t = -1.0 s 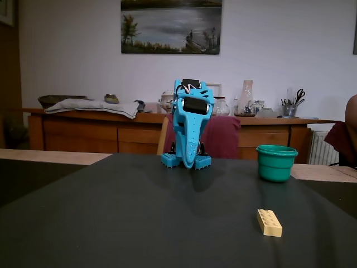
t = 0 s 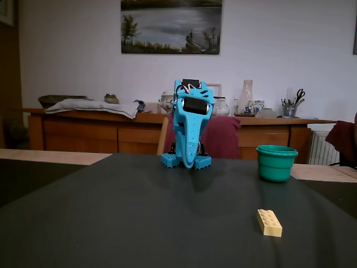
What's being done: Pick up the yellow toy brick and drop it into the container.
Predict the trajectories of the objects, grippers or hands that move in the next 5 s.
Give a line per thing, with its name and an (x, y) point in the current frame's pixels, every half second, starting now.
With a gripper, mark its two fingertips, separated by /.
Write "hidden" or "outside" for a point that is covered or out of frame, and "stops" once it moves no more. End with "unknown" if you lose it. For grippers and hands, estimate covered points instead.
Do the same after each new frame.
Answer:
yellow toy brick: (269, 223) (269, 223) (269, 223) (269, 223) (269, 223) (269, 223) (269, 223) (269, 223) (269, 223) (269, 223) (252, 221)
gripper: (190, 164)/(190, 164) (190, 164)/(190, 164) (197, 158)/(198, 158) (222, 134)/(222, 134) (242, 151)/(242, 151) (254, 182)/(255, 182) (270, 191)/(303, 191) (245, 224)/(279, 227) (245, 224)/(278, 227) (246, 223)/(277, 226) (246, 221)/(254, 222)

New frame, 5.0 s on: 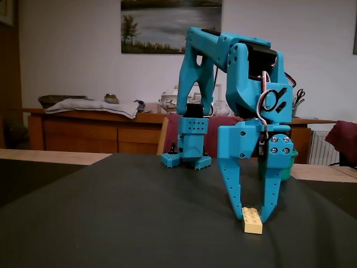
yellow toy brick: (252, 221) (285, 172) (327, 120) (301, 106) (281, 121) (280, 131) hidden hidden hidden hidden hidden
gripper: (246, 221)/(254, 222) (276, 175)/(284, 176) (322, 122)/(328, 122) (292, 106)/(298, 105) (274, 120)/(279, 119) (273, 134)/(277, 134) (273, 134)/(279, 134) (284, 97)/(284, 97) (190, 27)/(190, 27) (174, 77)/(174, 77) (183, 144)/(183, 144)

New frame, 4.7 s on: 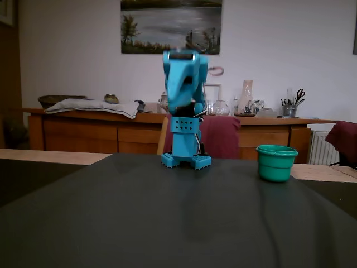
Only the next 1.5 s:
gripper: (171, 103)/(171, 103) (181, 156)/(181, 156) (181, 161)/(181, 161) (181, 162)/(181, 162)

